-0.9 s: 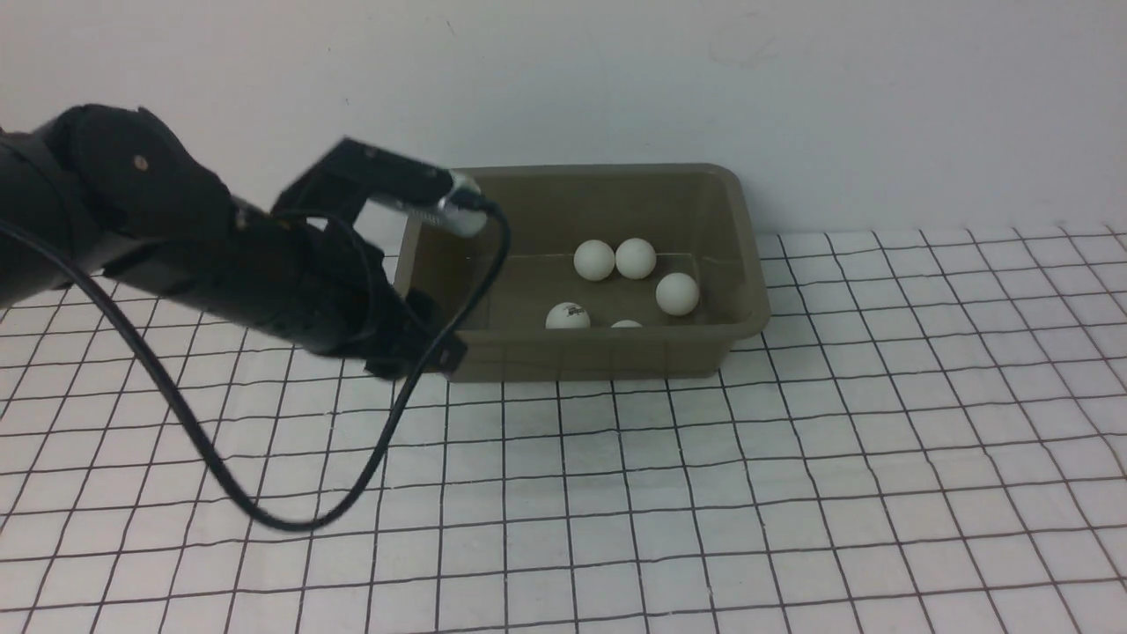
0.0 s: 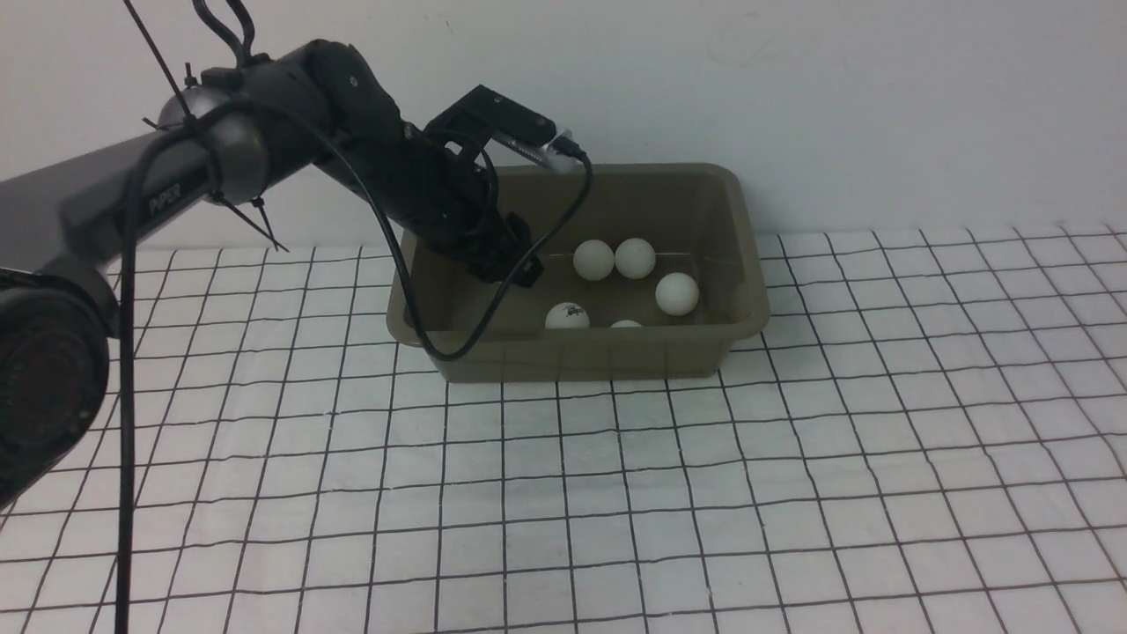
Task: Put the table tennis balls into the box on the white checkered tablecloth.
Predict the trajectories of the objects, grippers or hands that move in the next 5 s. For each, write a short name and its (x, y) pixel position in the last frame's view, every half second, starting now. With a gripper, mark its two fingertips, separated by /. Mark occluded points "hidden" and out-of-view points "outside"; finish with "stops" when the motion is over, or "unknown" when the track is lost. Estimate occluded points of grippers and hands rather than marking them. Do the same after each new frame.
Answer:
robot's left gripper: (505, 256)/(533, 275) (501, 209)/(528, 228) (408, 108)/(408, 108) (296, 301)/(296, 301) (279, 403)/(279, 403) (274, 397)/(274, 397) (62, 345)/(62, 345) (48, 522)/(48, 522) outside outside outside

